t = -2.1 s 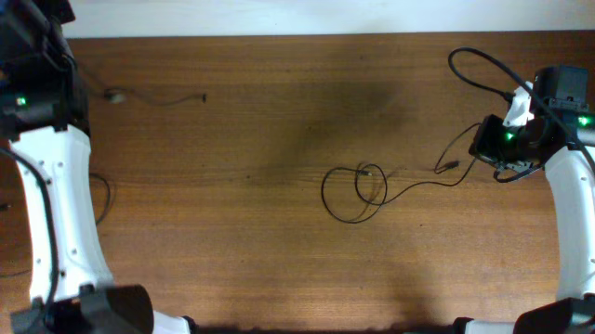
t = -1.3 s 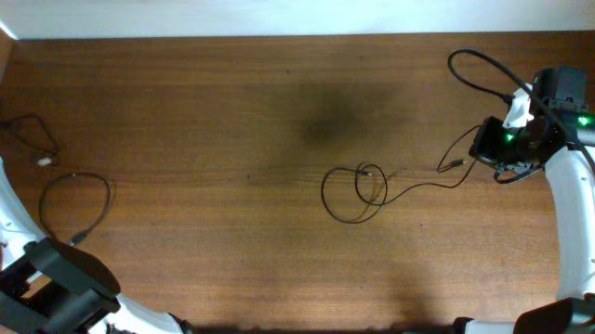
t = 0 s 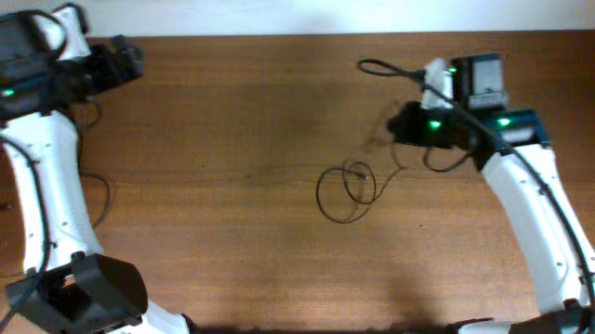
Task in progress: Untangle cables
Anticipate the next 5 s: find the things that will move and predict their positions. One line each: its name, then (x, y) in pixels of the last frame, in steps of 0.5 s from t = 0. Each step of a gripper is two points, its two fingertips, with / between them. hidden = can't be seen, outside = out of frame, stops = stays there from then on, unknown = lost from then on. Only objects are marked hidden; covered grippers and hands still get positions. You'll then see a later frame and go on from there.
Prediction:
long thin black cable: (360, 178) (319, 173) (299, 205) (283, 210) (283, 210) (283, 210) (270, 204) (257, 199) (248, 190) (254, 168) (259, 146)
robot's left gripper: (103, 72)/(144, 54) (138, 64)/(180, 52) (144, 62)/(186, 53) (230, 120)/(263, 125) (269, 209)/(292, 229) (285, 220)/(304, 247) (288, 228)/(295, 239) (292, 182)/(292, 182) (248, 175)/(262, 180) (263, 181)/(272, 184) (267, 162)/(267, 162)
robot's right gripper: (386, 122)/(386, 122) (332, 140)/(333, 140) (293, 166)/(332, 170) (400, 128)/(443, 143) (415, 129)/(458, 144) stops

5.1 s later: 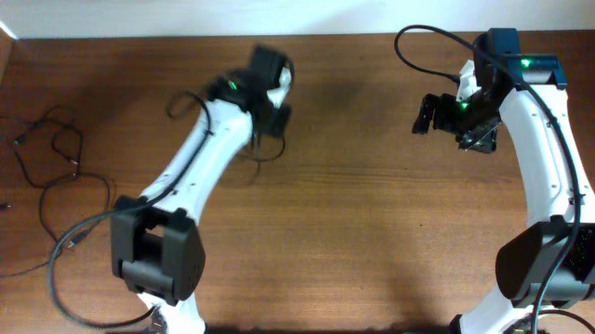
long thin black cable: (260, 141) (191, 97) (113, 88) (104, 90) (101, 85) stops
robot's left gripper: (267, 125)/(267, 125) outside (73, 31)/(118, 23) (52, 72)/(80, 47) (73, 51)/(92, 36) (173, 31)/(222, 33) (187, 38)/(235, 43) stops
robot's right gripper: (414, 130)/(457, 145) (414, 132)/(458, 147) (407, 136)/(451, 150) (407, 136)/(450, 149) (407, 135)/(450, 148) (425, 129)/(475, 138) (457, 144)/(517, 150) (452, 95)/(511, 98) (434, 179)/(486, 174) (421, 201)/(469, 195) (423, 203)/(470, 200)

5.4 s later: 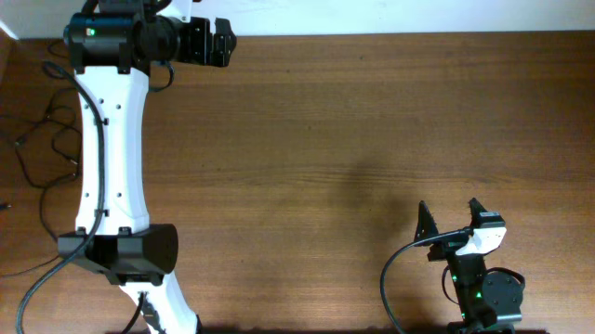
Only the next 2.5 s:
robot's left gripper: (185, 38)/(234, 43) (161, 72)/(217, 80) (159, 178)/(211, 183) (159, 195)/(211, 200) (162, 201)/(213, 207) (162, 201)/(213, 207)

